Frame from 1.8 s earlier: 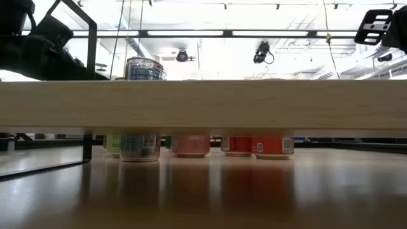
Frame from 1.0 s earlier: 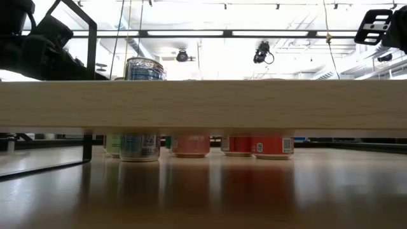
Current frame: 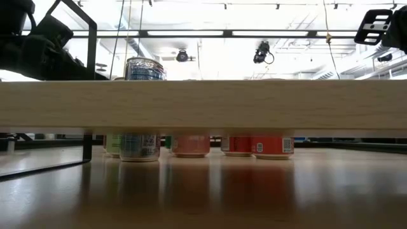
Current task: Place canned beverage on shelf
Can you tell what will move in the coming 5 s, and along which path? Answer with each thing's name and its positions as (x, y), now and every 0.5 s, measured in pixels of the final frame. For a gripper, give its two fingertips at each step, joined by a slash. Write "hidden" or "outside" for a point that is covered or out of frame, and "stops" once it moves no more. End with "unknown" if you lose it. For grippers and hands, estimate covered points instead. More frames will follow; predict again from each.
left gripper: (109, 80)/(111, 83) (109, 80)/(111, 83) (109, 80)/(111, 83) (109, 80)/(111, 83) (109, 80)/(111, 83) (110, 66)/(111, 73) (110, 52)/(112, 64) (102, 27)/(107, 42) (94, 5)/(102, 21) outside outside

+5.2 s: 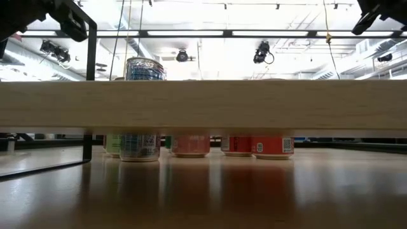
red Fanta can: (273, 119) (273, 119) (273, 119) (273, 119) (273, 119) (273, 119) (278, 118) (288, 117) (314, 122) (338, 134) (346, 138)
left gripper: outside (111, 0)/(118, 10) (120, 0)/(125, 6) outside outside outside outside outside outside (145, 0)/(148, 1) (145, 0)/(148, 2)
right gripper: (361, 14)/(352, 32) (352, 13)/(342, 31) (325, 7)/(320, 25) (295, 4)/(293, 20) (253, 23)/(250, 20) (265, 67)/(265, 61) (271, 97)/(274, 89) (274, 100)/(277, 91) (278, 97)/(281, 85) (289, 101)/(291, 88) (300, 97)/(296, 86)

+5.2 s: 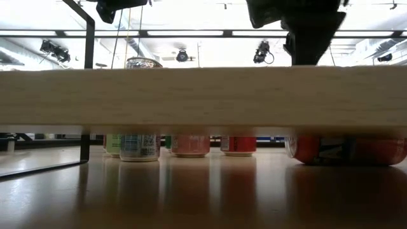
red Fanta can: (347, 138) (346, 138) (345, 138) (351, 137) (346, 135) (319, 111) (295, 78) (284, 37) (279, 9) hidden hidden
left gripper: (145, 0)/(148, 3) (145, 0)/(147, 3) (144, 0)/(147, 4) (144, 0)/(147, 4) (144, 0)/(147, 4) outside outside outside (210, 0)/(213, 1) outside outside
right gripper: (304, 94)/(298, 84) (317, 111)/(306, 103) (329, 128)/(314, 122) (343, 140)/(328, 133) (338, 138)/(326, 133) (313, 110)/(305, 108) (292, 71)/(290, 77) (284, 45)/(289, 56) outside outside outside

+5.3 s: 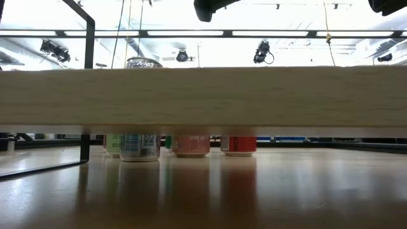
red Fanta can: hidden (251, 1) (241, 8) (234, 13) (230, 16) (228, 19) (228, 20) (236, 22) (274, 20) (327, 16) (366, 24)
left gripper: outside (240, 0)/(242, 14) (242, 11)/(236, 25) (235, 14)/(230, 28) (227, 13)/(226, 27) (224, 14)/(224, 27) (224, 14)/(224, 28) (233, 18)/(224, 26) outside outside outside
right gripper: outside outside outside outside outside outside (230, 0)/(238, 9) (233, 3)/(252, 10) (257, 8)/(295, 11) (294, 13)/(349, 12) (320, 33)/(387, 28)

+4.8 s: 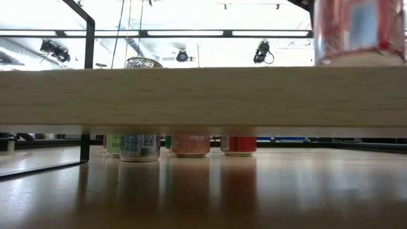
red Fanta can: (359, 14) (375, 31) (377, 35) (376, 40) (374, 46) stops
red cola can with black lettering: (238, 121) (238, 121) (238, 121) (238, 121) (238, 121) (238, 121) (238, 121) (238, 121) (238, 121) (245, 117) (245, 71)
right gripper: (316, 16)/(382, 13) (329, 41)/(395, 37) (330, 42)/(397, 39) (325, 44)/(397, 41) (313, 47)/(384, 45) (278, 55)/(324, 53) (243, 63)/(264, 60) (219, 83)/(234, 82) (227, 108)/(242, 107) (244, 107)/(240, 105) (251, 57)/(237, 58)

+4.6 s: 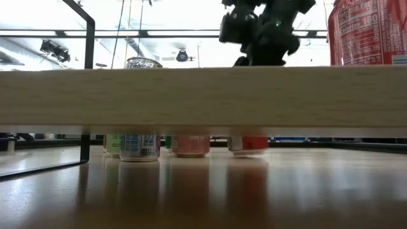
red cola can with black lettering: (247, 116) (245, 60) (269, 25) (358, 9) hidden hidden hidden hidden hidden hidden hidden
right gripper: (248, 105)/(238, 104) (251, 45)/(237, 46) (278, 8)/(253, 12) outside outside outside outside outside outside outside outside

